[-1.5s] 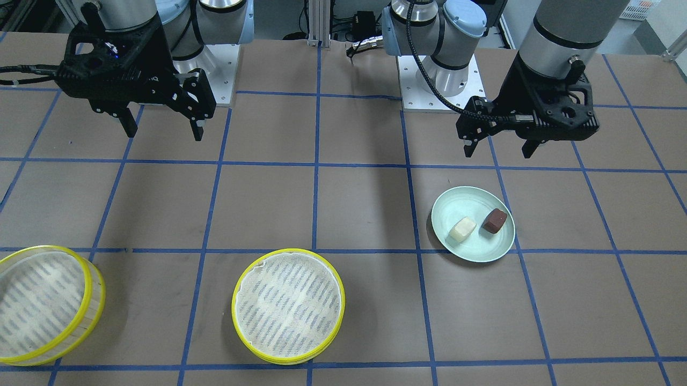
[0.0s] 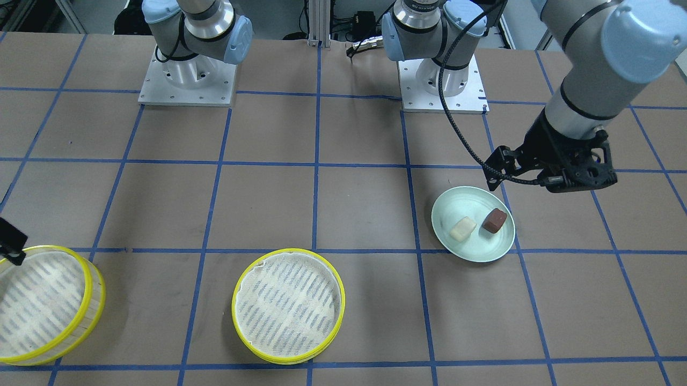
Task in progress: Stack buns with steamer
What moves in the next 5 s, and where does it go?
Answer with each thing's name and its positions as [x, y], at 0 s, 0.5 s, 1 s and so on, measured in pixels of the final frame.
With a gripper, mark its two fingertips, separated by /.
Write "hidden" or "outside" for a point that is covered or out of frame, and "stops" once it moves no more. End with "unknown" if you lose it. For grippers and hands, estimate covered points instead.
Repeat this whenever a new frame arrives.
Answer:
white bun: [463, 228] [463, 228] [463, 228] [463, 228] [463, 228] [458, 245] [452, 266] [413, 282] [345, 294] [327, 298] [317, 301]
yellow-rimmed steamer tray: [40, 305] [40, 305] [40, 305] [40, 305] [41, 300] [37, 295] [31, 291] [29, 288] [32, 287] [42, 286] [53, 284]
robot's left gripper: [538, 182]/[491, 186] [514, 208]/[472, 206] [494, 229]/[456, 218] [484, 238]/[450, 227] [474, 234]/[451, 227] [469, 238]/[464, 237] [475, 263]/[471, 263] [415, 288]/[412, 289] [343, 295]/[340, 296] [322, 294]/[319, 295] [337, 288]/[307, 297]
robot's right gripper: [24, 259]/outside outside outside outside outside outside outside outside outside outside outside

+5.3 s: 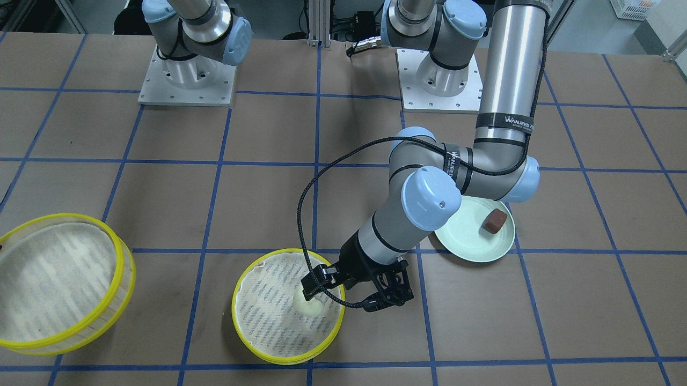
white bun: [310, 302] [318, 315] [319, 316] [319, 316] hidden hidden hidden hidden hidden hidden hidden
brown bun: [494, 221] [494, 221] hidden hidden hidden [496, 223] [504, 231] [512, 239] [522, 248] [526, 256] [511, 259]
yellow-rimmed steamer tray: [60, 283] [83, 277] [158, 281] [241, 286] [266, 296] [282, 303] [283, 300] stops
robot's left gripper: [343, 286]/[307, 296] [362, 292]/[326, 302] [448, 275]/[410, 284] [515, 240]/[478, 235] [511, 222]/[481, 211] [507, 222]/[480, 211] [504, 224]/[485, 217] [506, 230]/[500, 228] [527, 247]/[522, 246] [531, 253]/[527, 252] [532, 253]/[527, 253]
robot's right gripper: outside [15, 271]/[10, 271] [92, 260]/[87, 260] [190, 263]/[185, 262] [227, 280]/[223, 279] [235, 277]/[231, 276] [237, 273]/[233, 272] [238, 274]/[234, 272] [238, 274]/[235, 273] [239, 275]/[234, 273] [249, 278]/[221, 268]

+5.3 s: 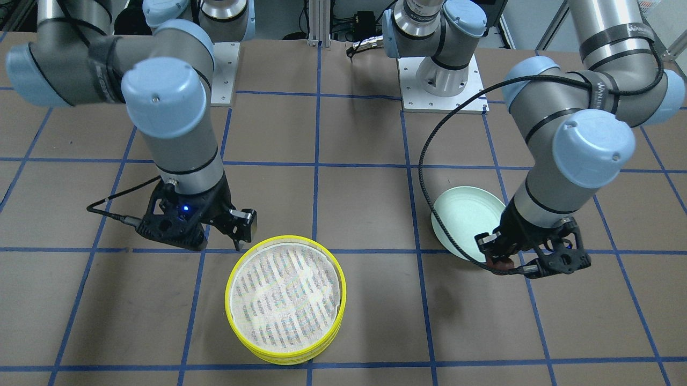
brown bun: [501, 261] [418, 269] [356, 275] [339, 276] [323, 278] [310, 279] stops
robot's left gripper: [498, 258]/[494, 259] [414, 267]/[410, 269] [340, 272]/[336, 274] [317, 279]/[312, 281] [335, 272]/[299, 286] [361, 274]/[321, 289] [465, 257]/[422, 268] [522, 195]/[476, 200] [526, 154]/[476, 154] [515, 136]/[464, 132] [514, 135]/[463, 132]
robot's right gripper: [241, 245]/[205, 237] [229, 156]/[175, 150] [220, 116]/[163, 114] [206, 113]/[148, 113] [201, 110]/[142, 112] [199, 110]/[140, 112] [197, 111]/[138, 112] [193, 115]/[132, 117] [192, 119]/[131, 120] [195, 124]/[134, 126] [193, 127]/[132, 129]

